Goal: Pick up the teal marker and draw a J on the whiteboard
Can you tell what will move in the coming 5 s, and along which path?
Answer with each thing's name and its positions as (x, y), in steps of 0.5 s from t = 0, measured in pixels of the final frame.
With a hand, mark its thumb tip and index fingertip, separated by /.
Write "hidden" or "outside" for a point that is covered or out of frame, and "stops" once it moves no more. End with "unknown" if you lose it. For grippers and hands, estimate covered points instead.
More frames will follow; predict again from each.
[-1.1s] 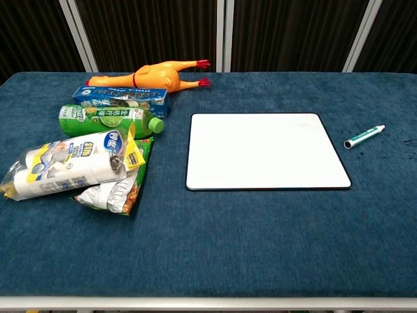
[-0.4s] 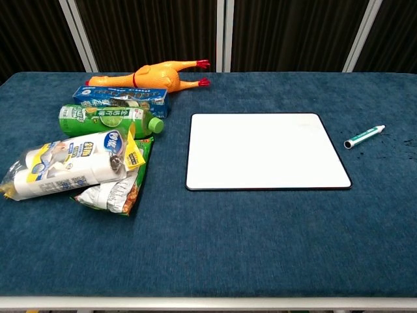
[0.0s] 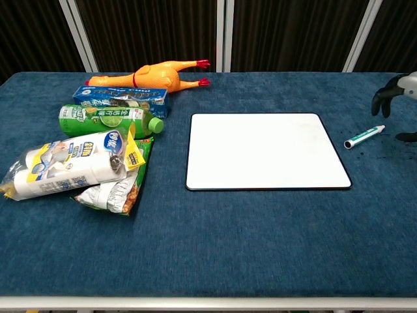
teal marker: (365, 136) (365, 136) (364, 136) (355, 126) (299, 76) (262, 98) (256, 108) (264, 111) (269, 108) (262, 112) (256, 122)
right robot hand: (397, 136)/(375, 114) (362, 147)/(346, 130) (359, 145)/(349, 134) (350, 134)/(343, 125) (298, 70)/(302, 61) (262, 90)/(266, 86) (257, 99)/(263, 95) (266, 103)/(272, 99) (271, 100)/(277, 96) (264, 104)/(269, 99) (257, 114)/(262, 109)

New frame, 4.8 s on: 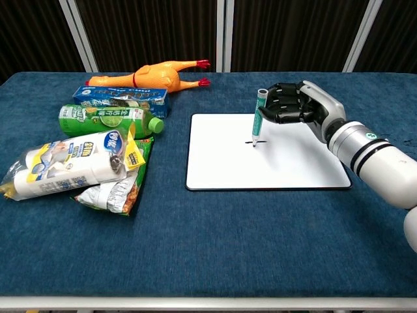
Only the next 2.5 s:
teal marker: (259, 117) (252, 130) (283, 87) (351, 104) (374, 129) (372, 139)
right robot hand: (261, 109)/(266, 104) (253, 122)/(257, 115) (285, 80)/(289, 72) (350, 109)/(342, 100) (374, 136)/(357, 125) (401, 130)/(383, 112)

